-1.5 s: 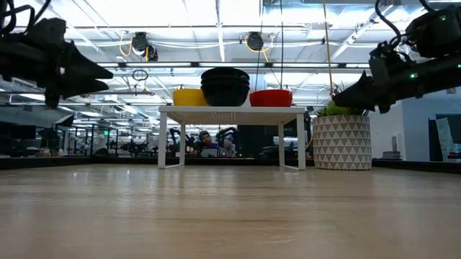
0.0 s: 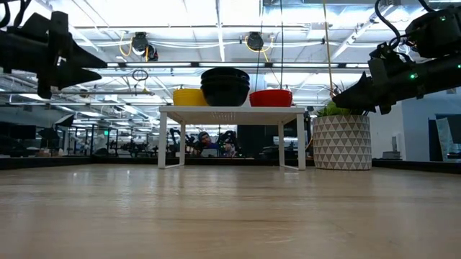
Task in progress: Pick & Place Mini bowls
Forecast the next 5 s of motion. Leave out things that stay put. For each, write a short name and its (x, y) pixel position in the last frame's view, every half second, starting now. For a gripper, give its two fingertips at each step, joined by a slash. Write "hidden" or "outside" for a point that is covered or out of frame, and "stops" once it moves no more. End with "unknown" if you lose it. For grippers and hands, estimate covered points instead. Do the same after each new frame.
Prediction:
robot's right gripper: (337, 95)/(340, 98) (339, 80)/(342, 85) (348, 56)/(350, 63) (352, 48)/(354, 55) (352, 48)/(354, 55) (352, 47)/(353, 54) (352, 49)/(353, 56) (351, 55)/(354, 61) stops

